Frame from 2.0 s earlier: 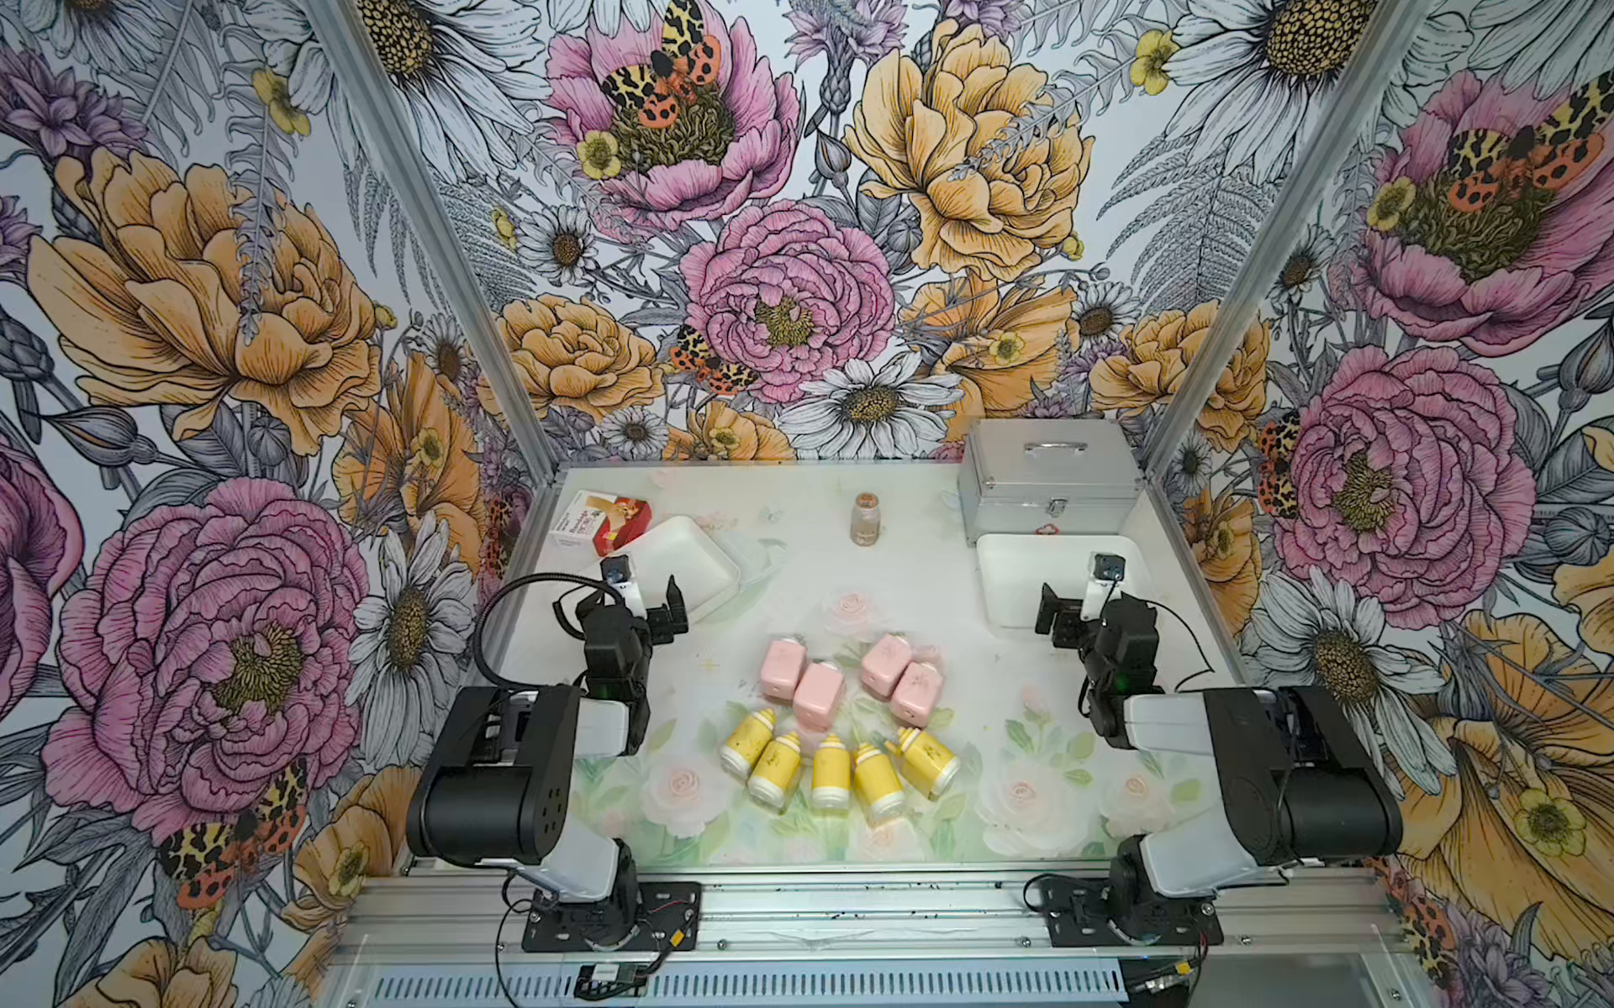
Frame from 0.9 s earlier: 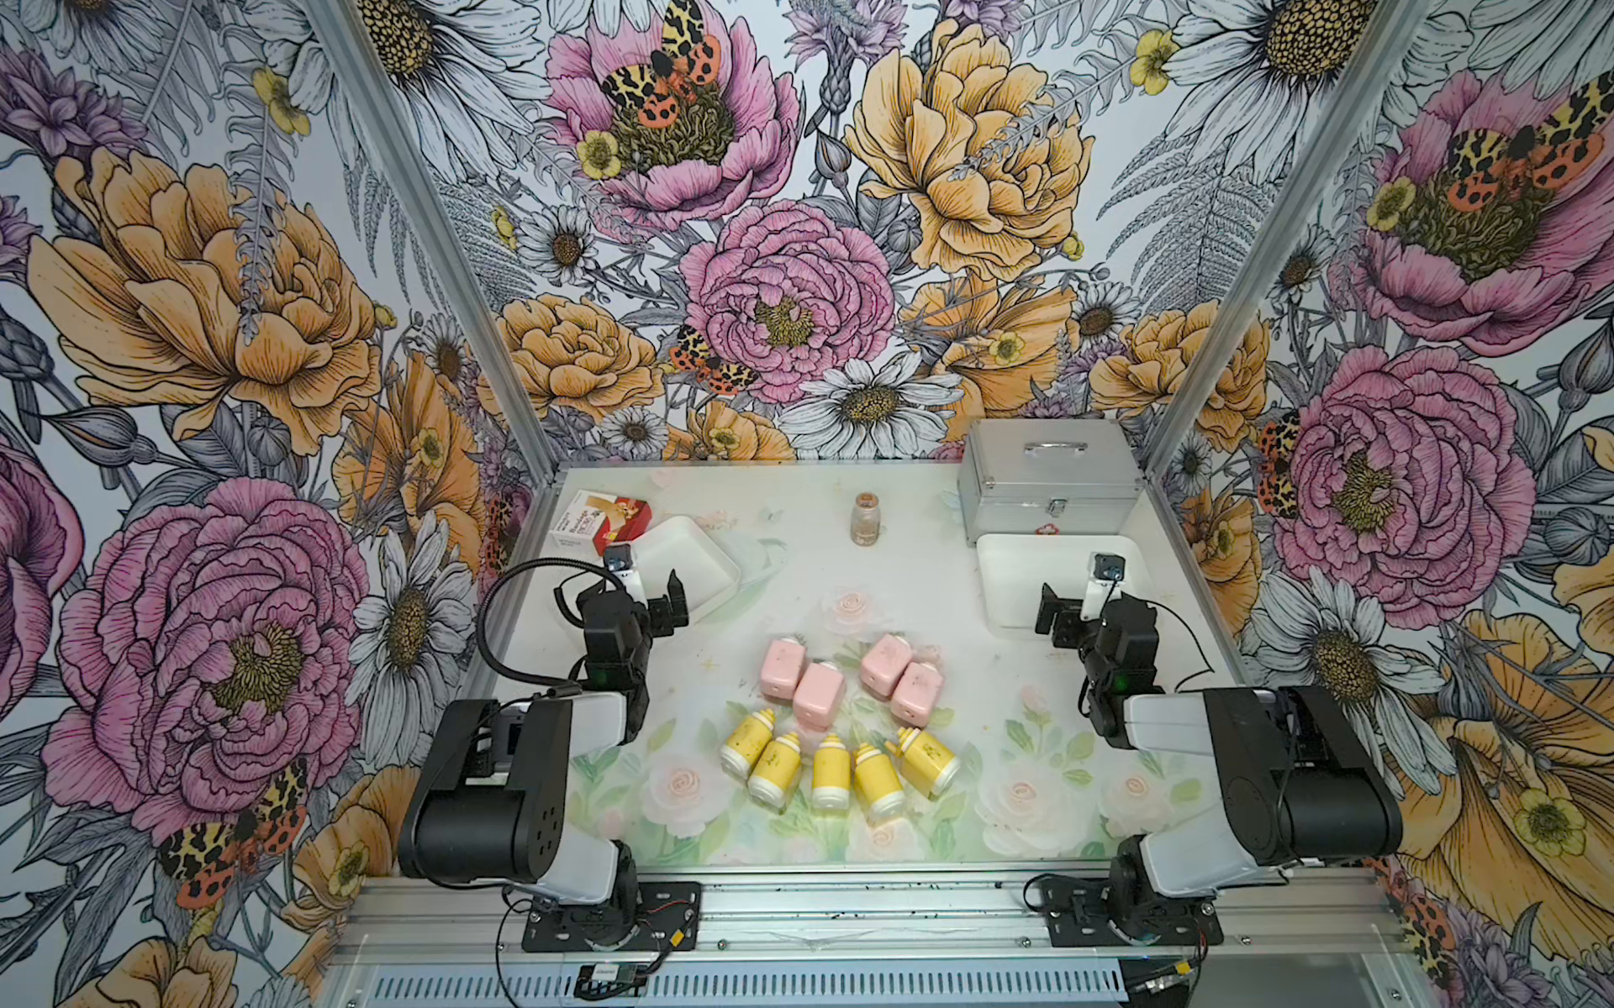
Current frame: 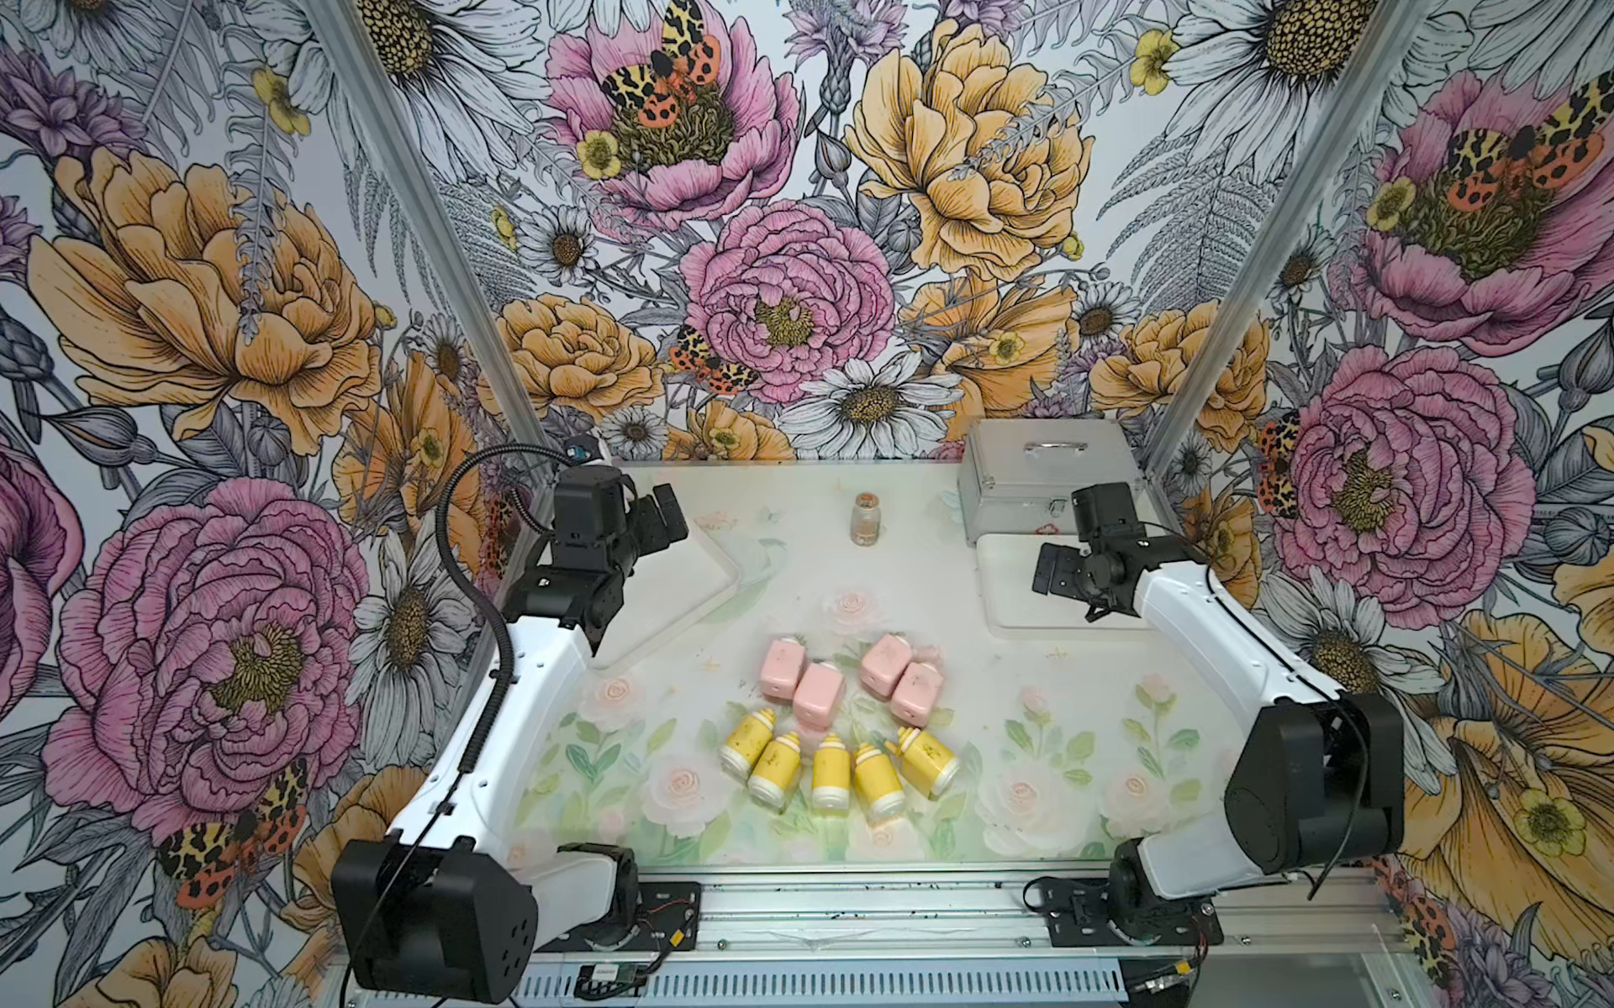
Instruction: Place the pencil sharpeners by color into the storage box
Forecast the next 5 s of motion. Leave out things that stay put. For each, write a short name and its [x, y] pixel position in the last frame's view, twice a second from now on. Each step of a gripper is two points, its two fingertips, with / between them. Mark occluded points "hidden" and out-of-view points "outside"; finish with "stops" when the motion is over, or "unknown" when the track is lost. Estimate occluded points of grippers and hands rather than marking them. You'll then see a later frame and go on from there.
white plastic tray: [1064, 582] [1064, 582] [1067, 582] [1062, 599] [1058, 616] [1053, 632] stops
robot's left gripper: [599, 515]/[667, 494] [566, 526]/[638, 500] [556, 534]/[626, 504] [550, 539]/[620, 508] stops
robot's right gripper: [1048, 576]/[1115, 593] [1011, 617]/[1047, 617] [985, 615]/[1016, 615] [984, 622]/[995, 621] [981, 634]/[982, 634] [971, 678]/[973, 678] [963, 688]/[984, 684] [961, 676]/[994, 673] [943, 693]/[975, 686] [922, 696]/[953, 687] [914, 688]/[945, 680]

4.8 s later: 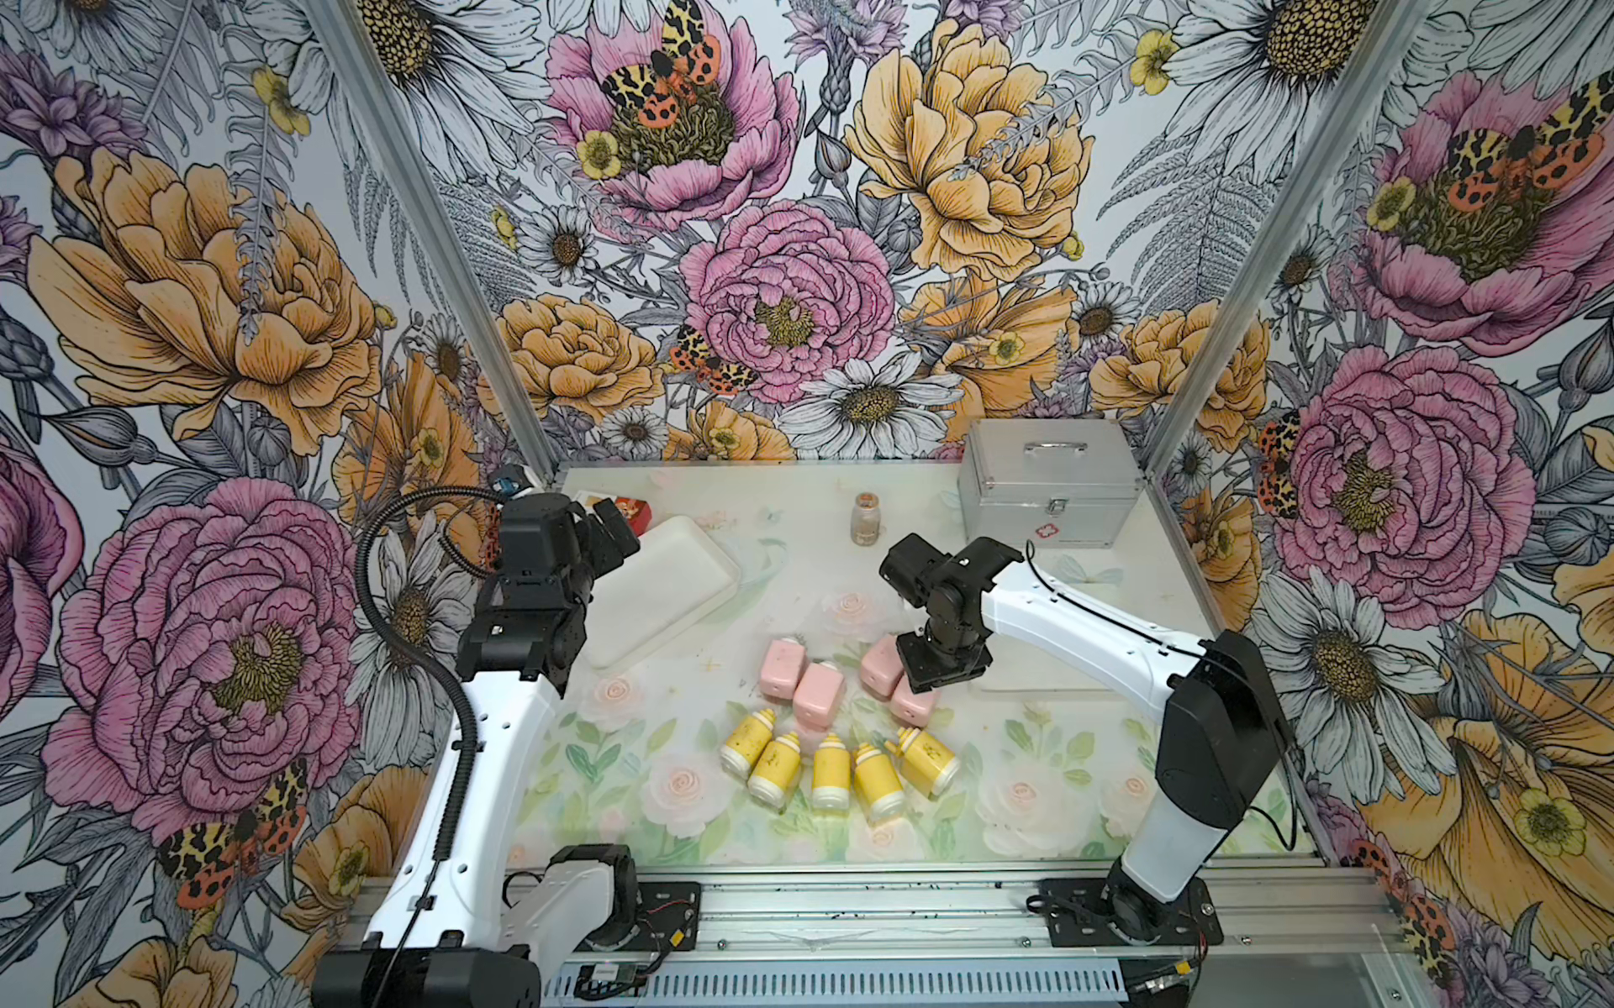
robot's left gripper: [541, 545]/[609, 509] [570, 536]/[604, 519] [656, 531]/[657, 531] stops
robot's right gripper: [915, 688]/[946, 680] [909, 680]/[940, 672] [925, 643]/[956, 639] [937, 629]/[969, 628] [951, 624]/[952, 624] [948, 624]/[954, 624] [927, 649]/[994, 655] [911, 687]/[978, 686] [902, 682]/[957, 688] [896, 689]/[947, 695] [904, 701]/[946, 704]

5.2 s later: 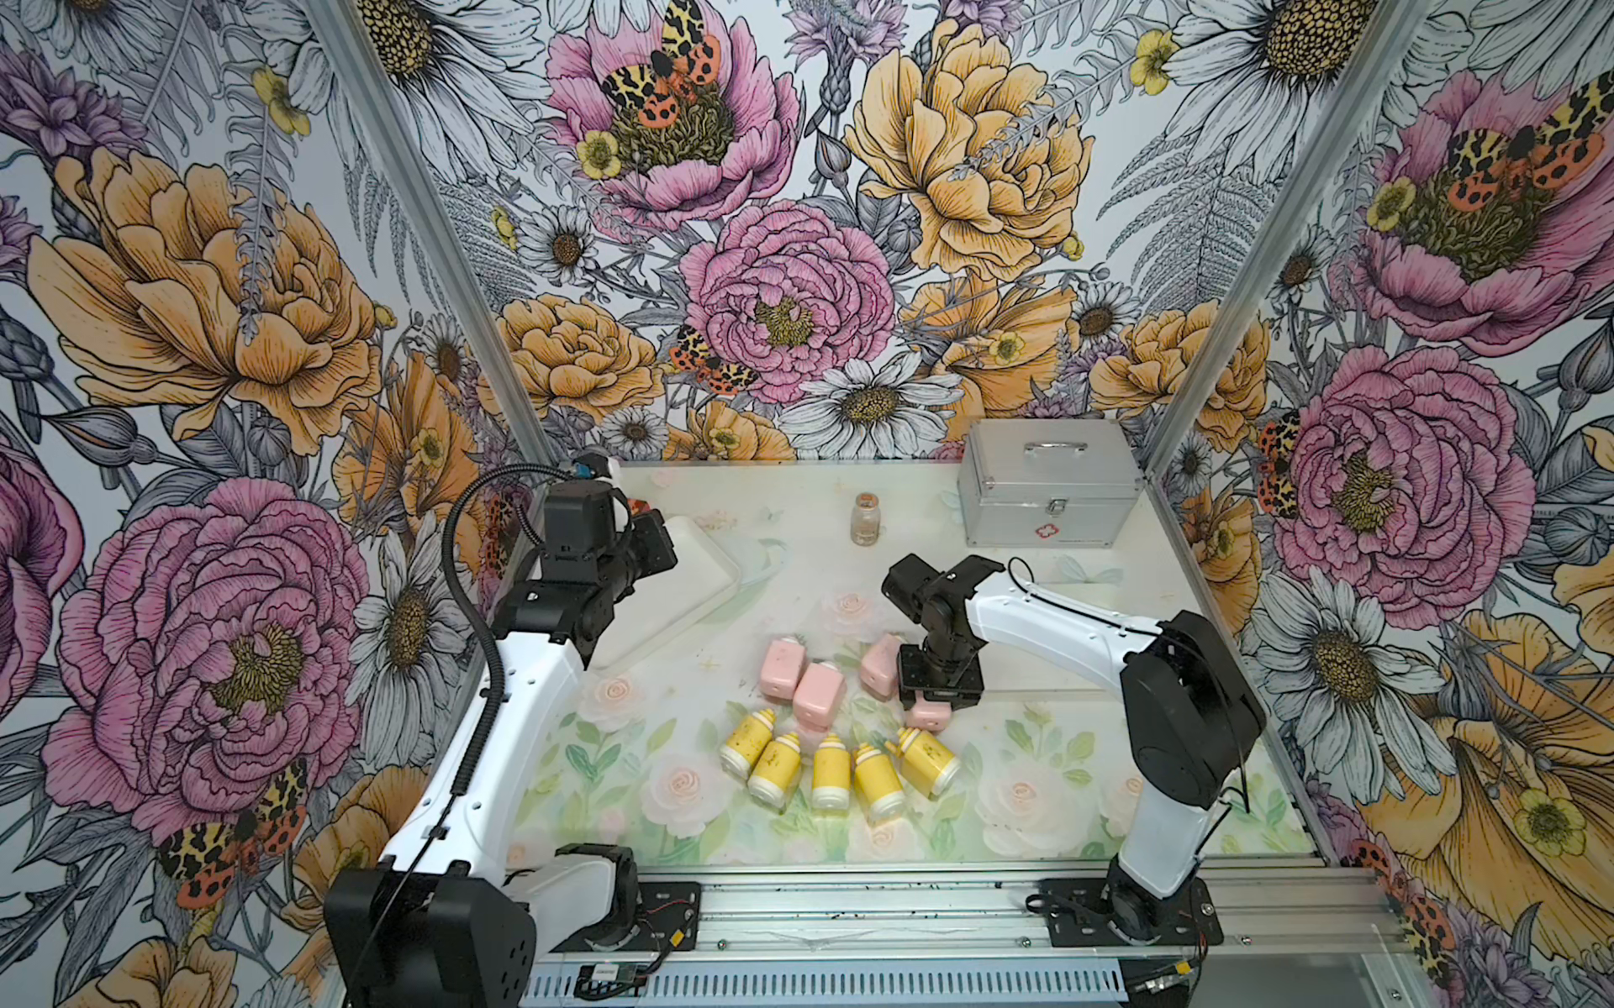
pink pencil sharpener: [931, 698] [941, 701] [989, 650] [1010, 633] [1007, 642] [1002, 652] stops
robot's right gripper: [908, 706]/[947, 708] [919, 708]/[956, 709] [962, 638]/[1001, 636] [989, 636]/[1027, 632] [986, 649]/[1023, 647] [981, 658]/[1017, 656] [979, 663]/[1015, 662] [976, 668]/[1019, 667] [974, 662]/[1025, 661] [959, 631]/[1017, 631] [914, 642]/[975, 643]

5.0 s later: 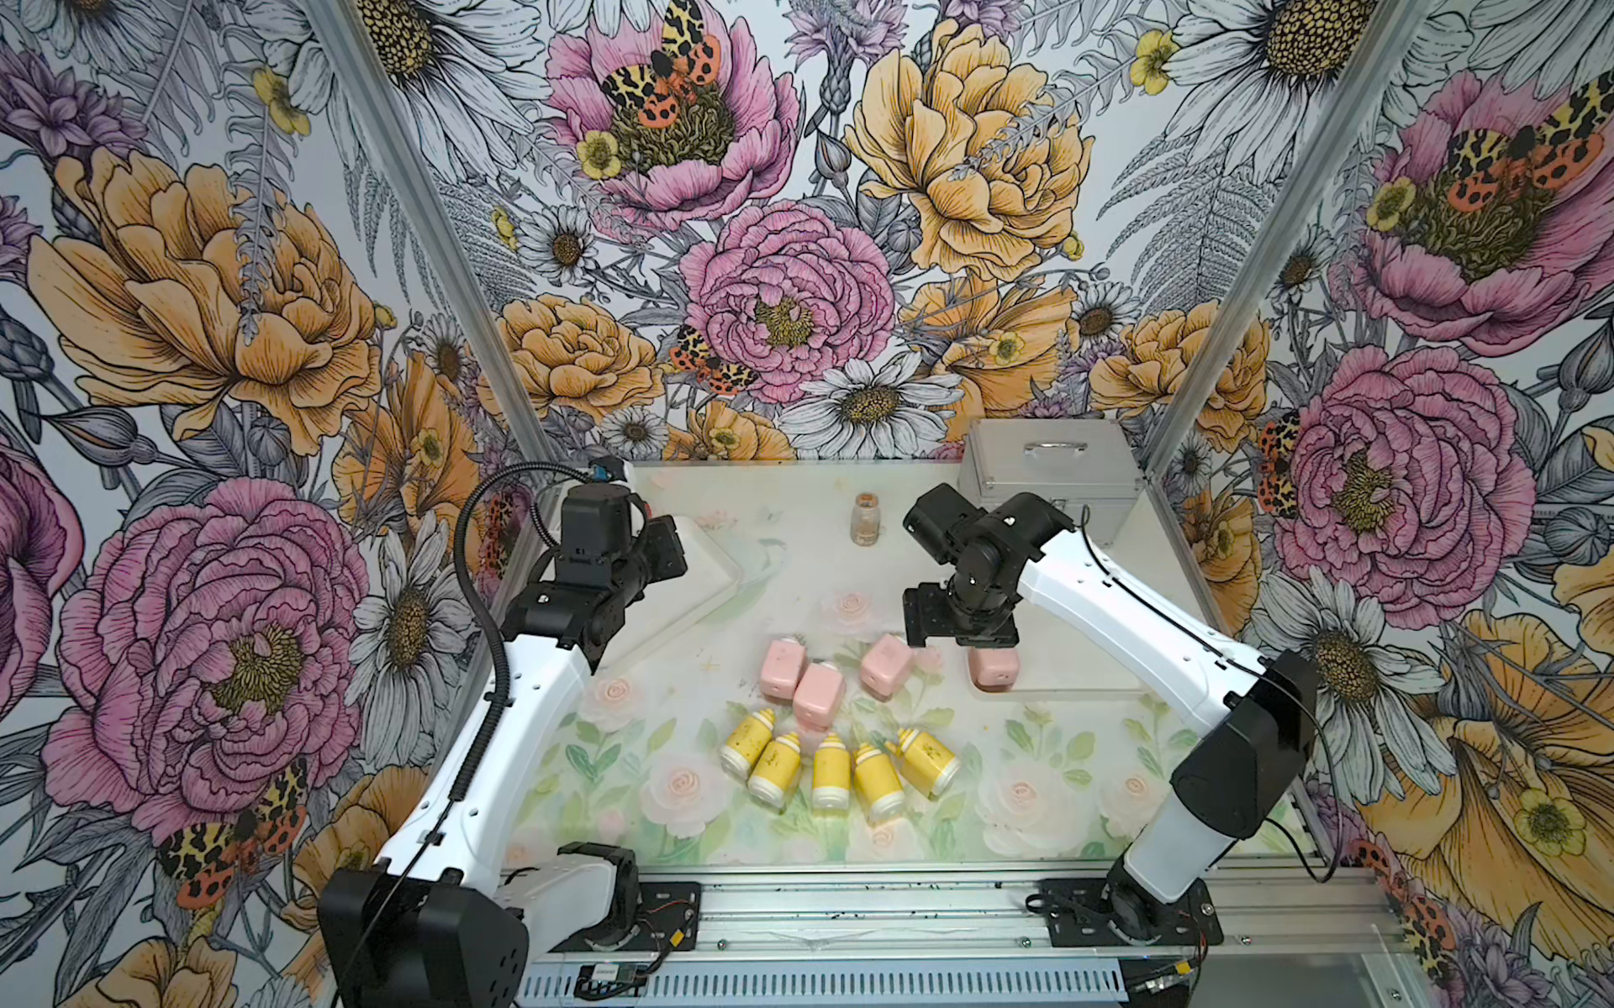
pink pencil sharpener: [885, 665] [885, 665] [885, 665] [887, 668] [890, 668] [893, 670] [903, 658] [955, 646] [1011, 634] [1067, 622] [1058, 634]
robot's right gripper: [914, 642]/[975, 643] [879, 652]/[943, 658] [862, 653]/[924, 664] [868, 659]/[912, 668] [872, 664]/[907, 669] [873, 668]/[908, 668] [886, 657]/[921, 649] [952, 609]/[989, 602] [1023, 588]/[1063, 584] [1045, 615]/[1084, 612] [1039, 630]/[1077, 627]

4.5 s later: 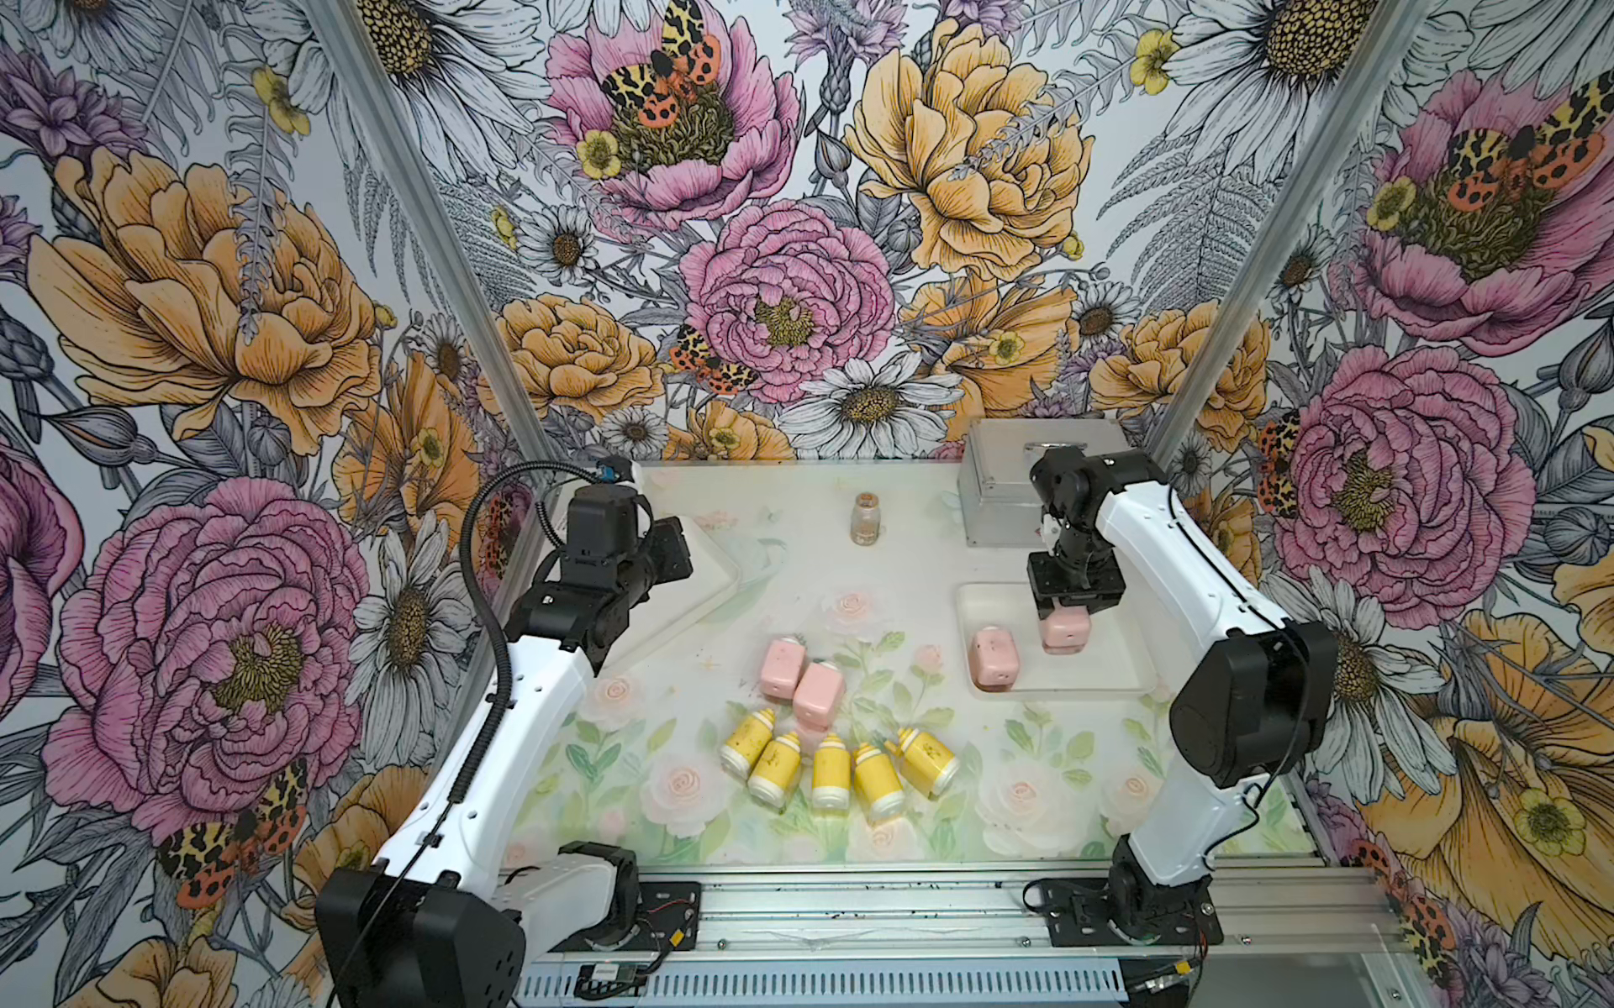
pink pencil sharpener: [1067, 622] [1058, 634] [1049, 645] [1047, 649] stops
robot's right gripper: [1045, 615]/[1084, 612] [1039, 630]/[1077, 627] [1029, 639]/[1065, 637] [1027, 648]/[1063, 647] [1024, 648]/[1060, 647] [1023, 652]/[1059, 651] [1023, 653]/[1058, 652] [1022, 654]/[1060, 653] [1019, 655]/[1062, 655] [1028, 621]/[1072, 621] [969, 608]/[1018, 608]

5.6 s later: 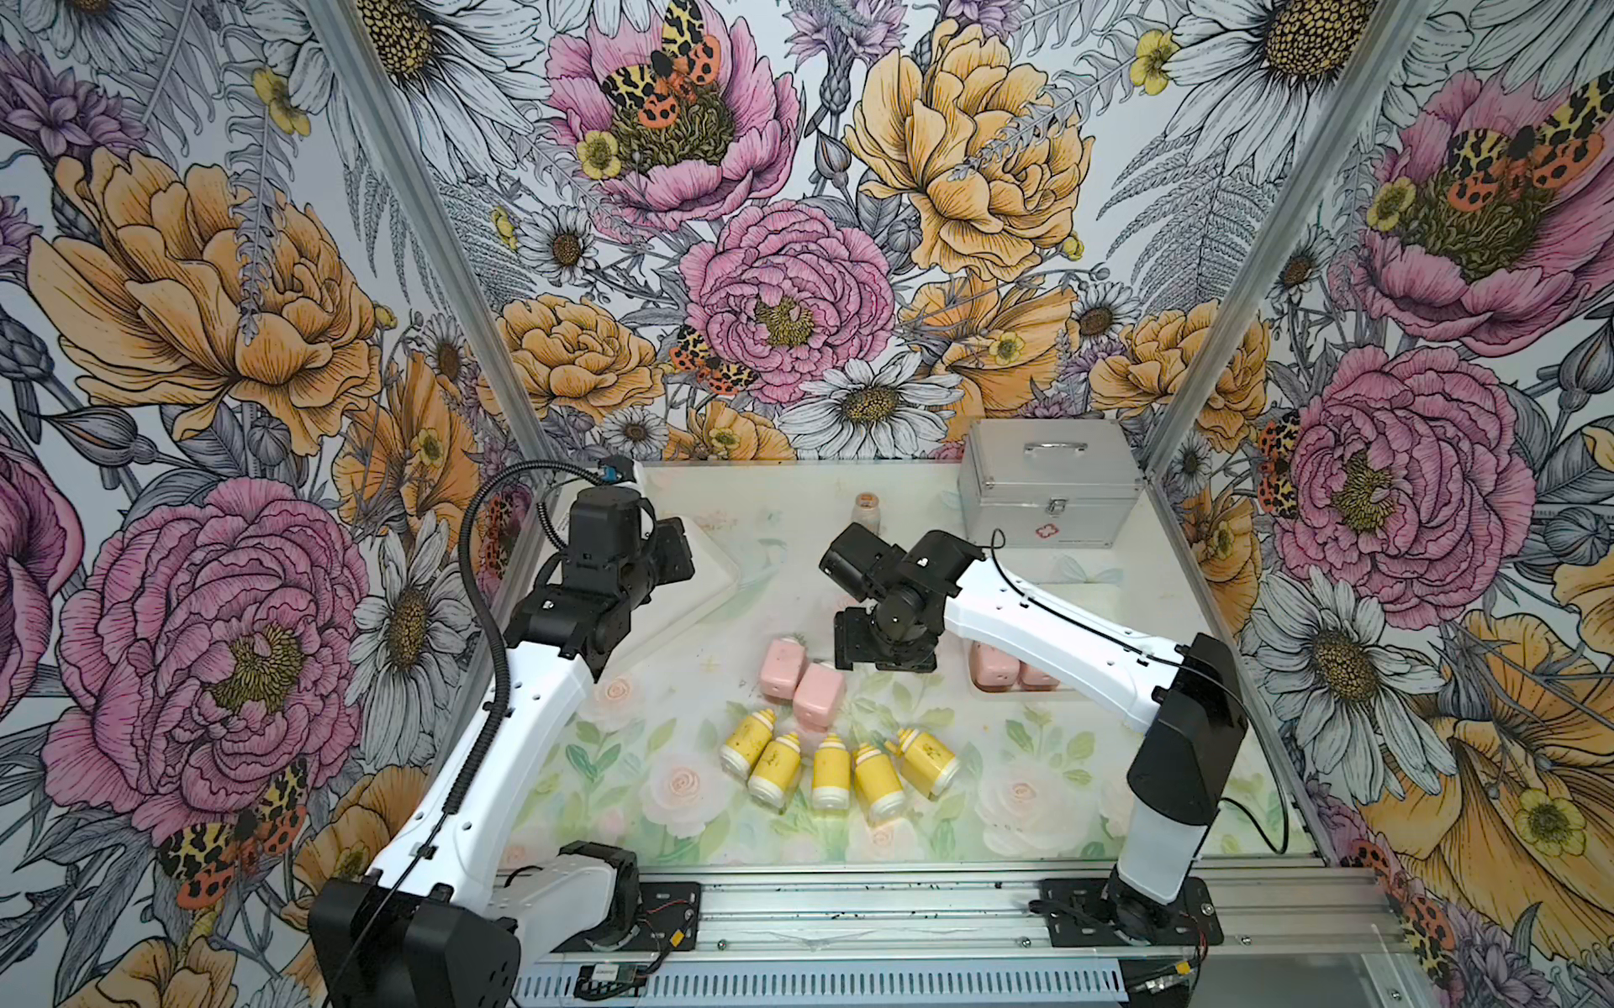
pink pencil sharpener: [817, 693] [817, 693] [817, 693] [817, 697] [818, 698] [819, 698] [836, 690] [865, 678] [893, 665] [923, 642] [941, 627]
robot's right gripper: [846, 659]/[899, 661] [814, 672]/[866, 680] [800, 682]/[848, 691] [796, 694]/[840, 701] [802, 696]/[840, 701] [801, 696]/[841, 700] [805, 697]/[842, 698] [853, 678]/[889, 674] [874, 670]/[909, 661] [890, 652]/[924, 642] [958, 610]/[996, 602]

